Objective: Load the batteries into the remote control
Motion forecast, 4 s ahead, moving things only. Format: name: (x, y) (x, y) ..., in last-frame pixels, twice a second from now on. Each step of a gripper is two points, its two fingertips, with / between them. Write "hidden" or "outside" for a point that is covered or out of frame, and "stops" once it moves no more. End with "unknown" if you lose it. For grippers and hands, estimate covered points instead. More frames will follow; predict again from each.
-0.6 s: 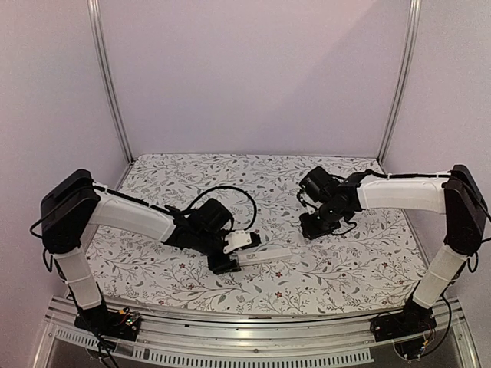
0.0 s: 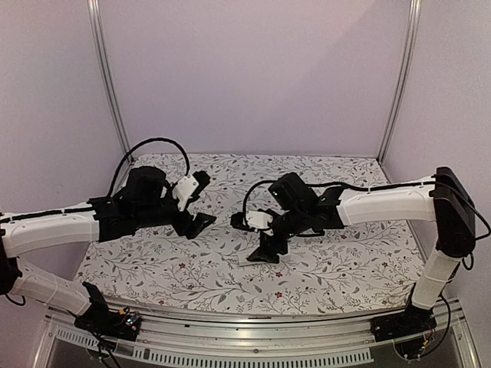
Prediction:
white remote control: (264, 256) (264, 256) (262, 249) (256, 213) (255, 169) (259, 170) (242, 188) (211, 221) (208, 232)
robot's left gripper: (199, 199)/(215, 220) (188, 194)/(207, 211) (187, 191)/(206, 208) (194, 188)/(208, 209) (249, 168)/(256, 198) (266, 174)/(268, 181) (248, 178)/(254, 182) (202, 231)/(209, 233) (195, 236)/(221, 244)
robot's right gripper: (250, 258)/(251, 230) (248, 270)/(246, 249) (248, 264)/(247, 256) (233, 196)/(235, 186) (239, 153)/(239, 145) (248, 154)/(248, 145) (274, 131)/(297, 122) (308, 158)/(339, 156) (313, 169)/(345, 165)

